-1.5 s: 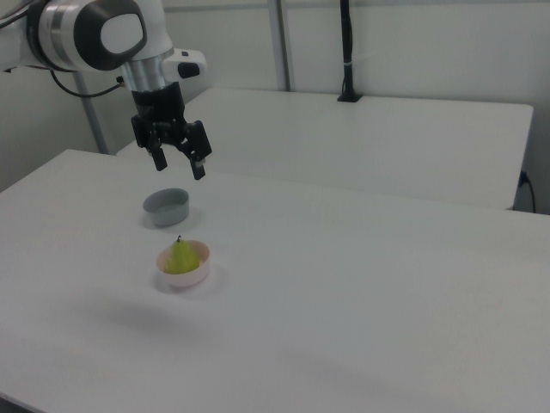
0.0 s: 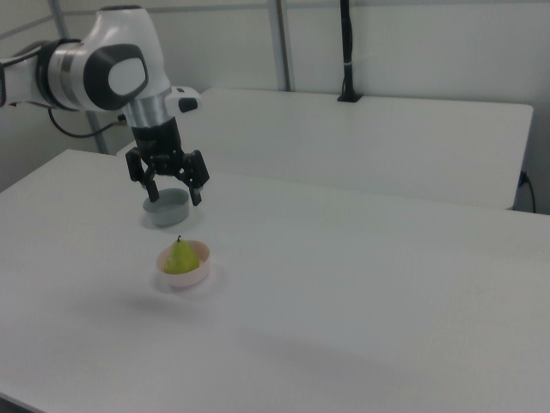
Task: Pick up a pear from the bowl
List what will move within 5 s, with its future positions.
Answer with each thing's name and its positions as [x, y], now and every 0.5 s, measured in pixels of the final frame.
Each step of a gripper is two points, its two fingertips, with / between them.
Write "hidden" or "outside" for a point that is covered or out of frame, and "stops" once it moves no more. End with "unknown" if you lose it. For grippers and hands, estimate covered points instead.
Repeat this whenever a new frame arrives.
green pear: [181, 260] [181, 260] [181, 260] [181, 260] [181, 259] [181, 253] [181, 248] [185, 244] [213, 244] [240, 244] [256, 251]
gripper: [197, 203]/[158, 200] [202, 225]/[163, 224] [199, 241]/[160, 242] [203, 251]/[164, 253] [201, 256]/[165, 257] [199, 261]/[167, 263] [197, 259]/[170, 261] [193, 238]/[165, 239] [220, 210]/[192, 209] [255, 237]/[228, 234] [281, 262]/[254, 258]

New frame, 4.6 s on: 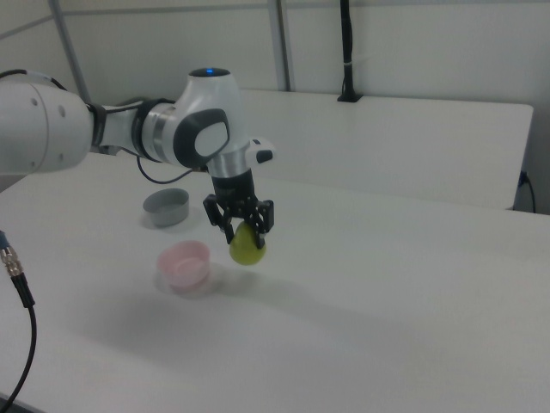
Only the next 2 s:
green pear: [247, 244] [258, 253] [270, 262] [274, 265] [274, 265]
gripper: [260, 246]/[233, 242] [284, 263]/[257, 260] [293, 246]/[255, 242] [224, 198]/[190, 193] [192, 185]/[159, 179]

